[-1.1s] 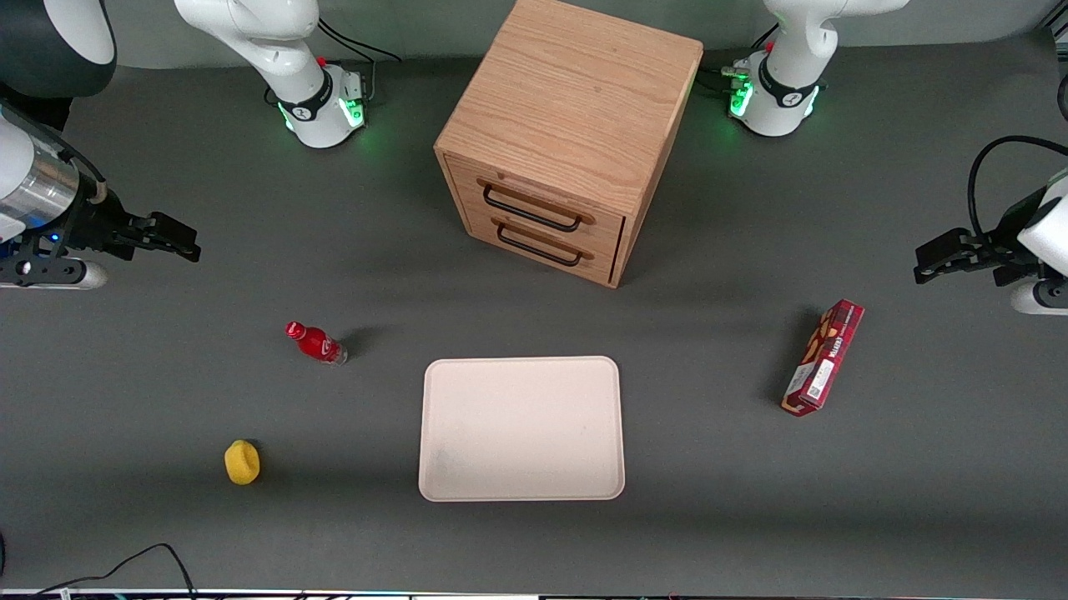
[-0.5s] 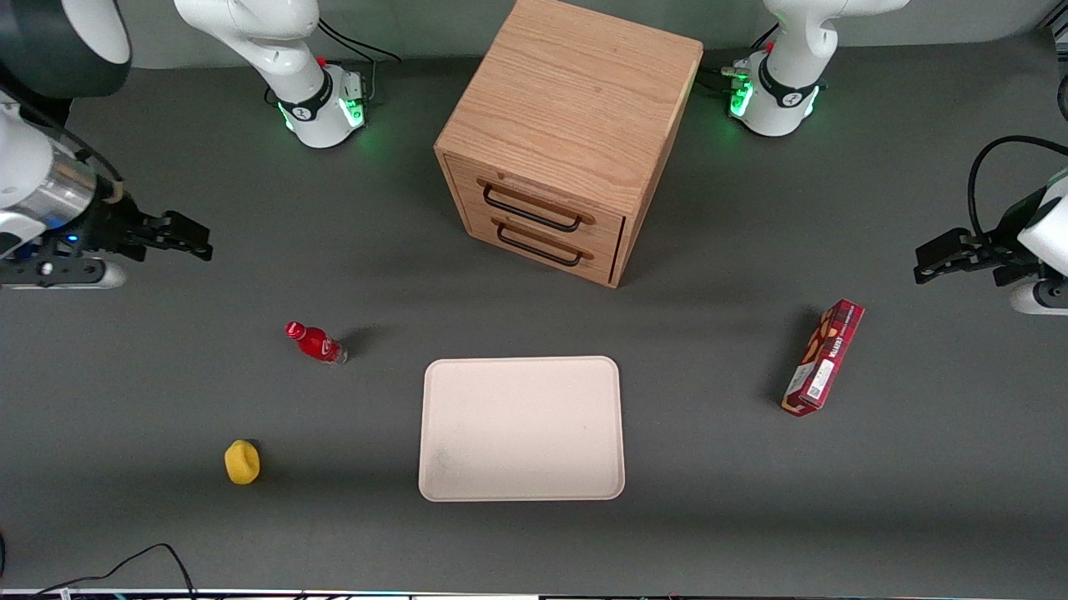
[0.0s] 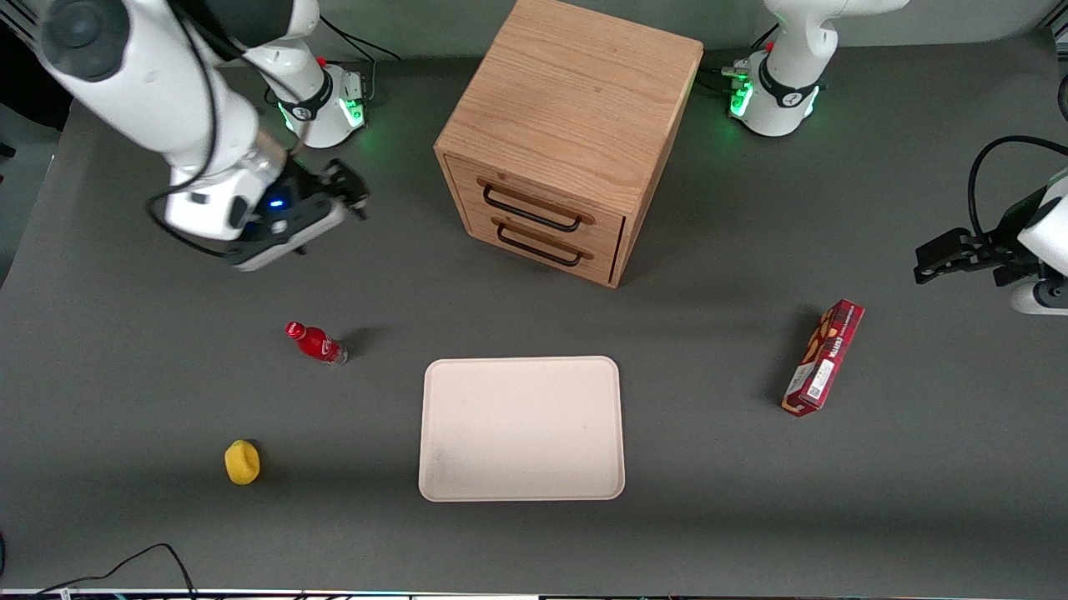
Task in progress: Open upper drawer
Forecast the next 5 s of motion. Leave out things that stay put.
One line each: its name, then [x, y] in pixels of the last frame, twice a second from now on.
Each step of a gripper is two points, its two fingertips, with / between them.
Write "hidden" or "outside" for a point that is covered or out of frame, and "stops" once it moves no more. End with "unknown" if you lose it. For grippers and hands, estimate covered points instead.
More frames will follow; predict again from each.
wooden upper drawer with black handle: [562, 143] [562, 143] [562, 143] [562, 143] [559, 150] [553, 164] [541, 192] [523, 229] [506, 267] stops
gripper: [306, 249]/[362, 217] [462, 250]/[500, 203] [499, 254]/[526, 206] [508, 254]/[532, 207] [511, 263]/[533, 216] [506, 285]/[526, 237] [483, 319]/[505, 272] [451, 361]/[481, 314] [420, 392]/[455, 347] [417, 397]/[452, 352] [412, 401]/[450, 357]

